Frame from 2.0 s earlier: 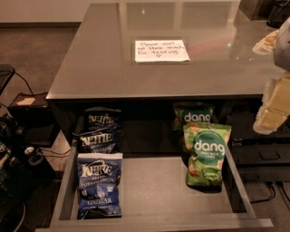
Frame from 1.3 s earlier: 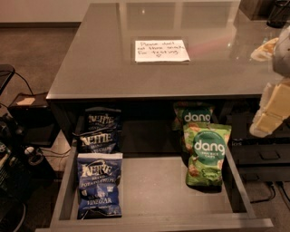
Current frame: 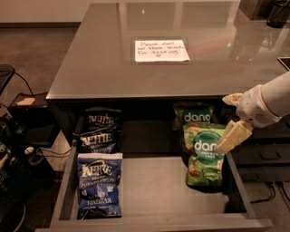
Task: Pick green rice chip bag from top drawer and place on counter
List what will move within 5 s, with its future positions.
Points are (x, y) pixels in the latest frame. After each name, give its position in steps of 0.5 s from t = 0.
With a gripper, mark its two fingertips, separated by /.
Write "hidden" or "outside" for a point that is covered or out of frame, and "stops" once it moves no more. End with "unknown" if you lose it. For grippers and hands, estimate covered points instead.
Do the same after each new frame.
green rice chip bag: (207, 154) (207, 154) (207, 154) (207, 154) (207, 154) (206, 154) (206, 155) (197, 167) (193, 173) stops
robot gripper: (223, 99)/(217, 151) (225, 101)/(218, 149) (228, 102)/(220, 145) (228, 106)/(220, 146) (228, 111)/(220, 150) (223, 117)/(216, 151) (217, 122)/(212, 149) (210, 133)/(210, 142) (210, 136)/(211, 139) (210, 135)/(211, 139) (203, 134)/(205, 138)

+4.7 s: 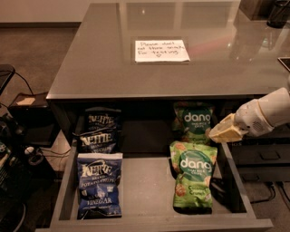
robot gripper: (209, 135)/(211, 138) (200, 134)/(202, 138) (194, 122)/(207, 152) (189, 111)/(215, 169) (181, 117)/(219, 176) (176, 119)/(222, 176) (174, 122)/(223, 176) (172, 127)/(224, 175) (170, 134)/(226, 173) (170, 140)/(227, 171) (171, 144)/(227, 171)

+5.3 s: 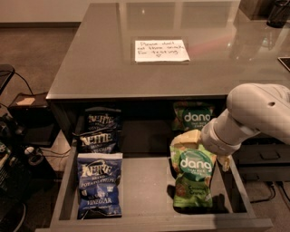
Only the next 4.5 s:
green rice chip bag: (193, 174) (193, 174) (193, 174) (193, 174) (190, 177) (186, 180) (185, 182) (184, 177) (181, 166) (179, 156)
robot gripper: (171, 145)/(225, 171) (178, 151)/(222, 171) (182, 154)/(222, 174) (183, 156)/(224, 178) (179, 161)/(220, 182) (174, 166)/(212, 183) (172, 170)/(201, 180) (173, 162)/(199, 173) (171, 149)/(198, 161) (169, 137)/(197, 152)

